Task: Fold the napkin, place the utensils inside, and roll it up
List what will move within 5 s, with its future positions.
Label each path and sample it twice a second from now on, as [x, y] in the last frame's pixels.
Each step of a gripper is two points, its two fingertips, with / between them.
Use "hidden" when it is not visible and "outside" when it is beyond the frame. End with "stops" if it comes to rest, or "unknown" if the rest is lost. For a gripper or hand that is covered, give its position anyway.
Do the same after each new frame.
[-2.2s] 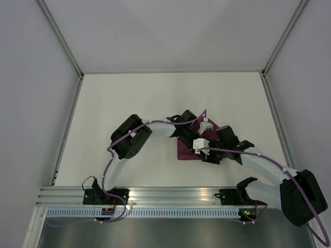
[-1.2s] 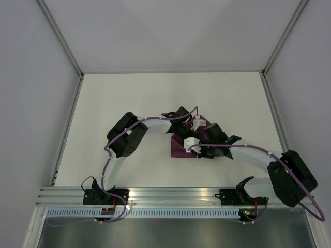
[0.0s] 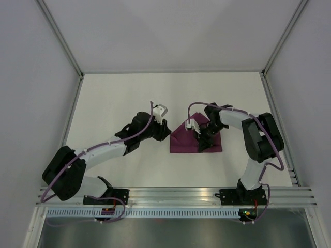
maroon cloth napkin: [197, 136] [197, 139] [198, 140] [199, 141] [199, 140] [198, 140] [196, 138] [193, 139] [191, 141] stops
robot's left gripper: [167, 129]/[171, 132] [185, 144]/[188, 150] [196, 151]/[197, 160] [199, 152]/[199, 156] [200, 154]/[200, 154] [197, 152]/[197, 152] [198, 149]/[198, 149] [195, 149]/[195, 149] [193, 150]/[193, 150] [192, 152]/[192, 152] [189, 149]/[191, 150]
robot's right gripper: [198, 151]/[198, 149] [199, 153]/[199, 152] [200, 155]/[200, 154] [200, 156]/[200, 155] [202, 155]/[201, 152] [202, 130]/[204, 124] [209, 132]/[213, 123] [204, 156]/[205, 145] [199, 157]/[199, 145] [193, 154]/[193, 146] [193, 152]/[192, 149]

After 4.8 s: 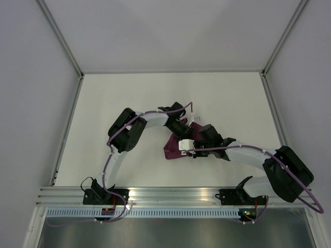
maroon cloth napkin: [189, 142] [189, 141] [189, 141] [192, 144] [194, 145] [195, 145] [196, 145] [198, 142] [199, 142] [198, 141] [195, 143]
robot's left gripper: [190, 151]/[191, 151] [182, 139]/[184, 140] [165, 126]/[168, 127] [177, 136]/[181, 140] [190, 153]/[192, 160] [194, 152]/[195, 158] [196, 157]/[196, 157] [200, 155]/[200, 155] [201, 153]/[201, 153] [199, 149]/[199, 149] [195, 151]/[195, 151]
robot's right gripper: [193, 152]/[193, 149] [193, 152]/[192, 148] [193, 151]/[193, 148] [196, 155]/[195, 154] [196, 156]/[196, 155] [196, 157]/[196, 155] [197, 157]/[197, 156] [199, 140]/[199, 135] [219, 119]/[222, 114] [217, 144]/[221, 133] [201, 154]/[201, 140]

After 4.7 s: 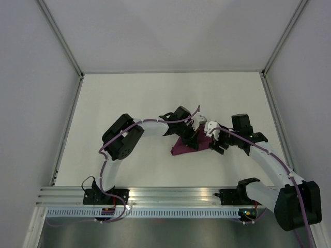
maroon cloth napkin: [197, 141] [193, 144] [191, 148] [190, 149] [189, 149] [189, 149] [191, 151] [194, 152] [195, 151] [196, 151] [197, 149]
robot's left gripper: [197, 149]/[197, 149] [193, 154]/[193, 154] [191, 158]/[191, 158] [189, 157]/[190, 158] [184, 149]/[187, 151] [171, 134]/[175, 136] [182, 142]/[185, 149] [192, 157]/[193, 165] [193, 159]/[193, 160] [195, 160]/[195, 160] [197, 154]/[197, 154]
robot's right gripper: [209, 147]/[212, 134] [199, 157]/[199, 144] [196, 158]/[195, 146] [194, 157]/[194, 154] [194, 156]/[193, 153] [194, 155]/[194, 153] [196, 159]/[196, 158] [197, 160]/[197, 159] [197, 160]/[197, 159] [197, 154]/[196, 149] [209, 128]/[210, 121]

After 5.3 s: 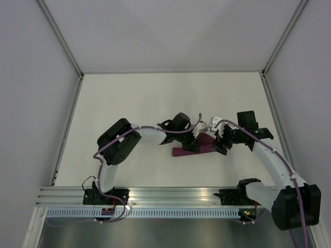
maroon cloth napkin: [199, 146] [196, 148] [194, 152] [192, 152] [190, 150] [188, 148] [188, 149] [189, 150] [191, 150] [194, 149] [198, 149]
robot's left gripper: [198, 151]/[198, 151] [195, 153]/[195, 153] [193, 157]/[193, 157] [190, 153]/[191, 154] [175, 137]/[177, 138] [170, 144]/[173, 146] [185, 151]/[188, 158] [187, 149]/[189, 156] [191, 155]/[191, 155] [194, 153]/[194, 153] [197, 152]/[197, 152]
robot's right gripper: [211, 148]/[214, 135] [202, 159]/[203, 145] [198, 157]/[198, 148] [196, 156]/[195, 152] [194, 155]/[193, 151] [192, 152]/[191, 150] [192, 154]/[192, 152] [192, 155]/[192, 154] [194, 157]/[193, 153] [197, 150]/[198, 143] [206, 130]/[209, 122]

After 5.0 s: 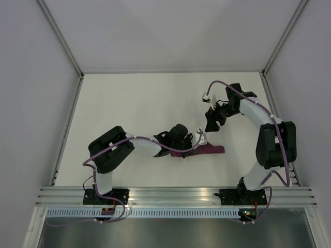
maroon cloth napkin: [198, 149] [199, 148] [198, 150] [194, 150] [190, 150] [188, 149] [186, 147] [186, 147] [186, 146] [186, 146] [187, 148]
robot's left gripper: [197, 152]/[197, 152] [199, 152]/[199, 152] [198, 153]/[198, 153] [196, 152]/[196, 154] [187, 150]/[188, 153] [177, 145]/[180, 148] [168, 134]/[171, 137] [160, 117]/[165, 123] [169, 127]/[174, 135] [180, 140]/[184, 149] [183, 142]/[186, 150]
robot's right gripper: [206, 130]/[209, 122] [209, 150]/[213, 136] [202, 159]/[204, 145] [200, 154]/[200, 151] [194, 152]/[194, 149] [189, 150]/[189, 147] [189, 150]/[189, 147] [189, 149]/[189, 147] [189, 149]/[189, 146] [189, 149]/[189, 147] [190, 151]/[190, 149]

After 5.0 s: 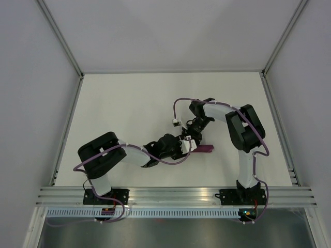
maroon cloth napkin: [187, 148] [191, 148] [193, 145] [194, 143] [194, 143] [193, 146] [193, 150] [192, 151] [191, 152] [189, 151] [187, 149]
robot's left gripper: [183, 142]/[186, 150] [188, 148]/[188, 148] [191, 147]/[191, 147] [192, 146]/[192, 146] [193, 146]/[193, 146] [193, 149]/[193, 149] [192, 152]/[192, 152] [192, 154]/[192, 154] [190, 154]/[191, 155] [186, 151]/[187, 153] [178, 143]/[180, 145]
robot's right gripper: [190, 151]/[190, 149] [193, 151]/[193, 149] [193, 149]/[194, 144] [200, 124]/[203, 119] [216, 131]/[219, 124] [206, 146]/[209, 133] [200, 154]/[201, 142] [198, 158]/[198, 147] [196, 155]/[196, 151] [194, 154]/[194, 150] [192, 152]/[192, 149]

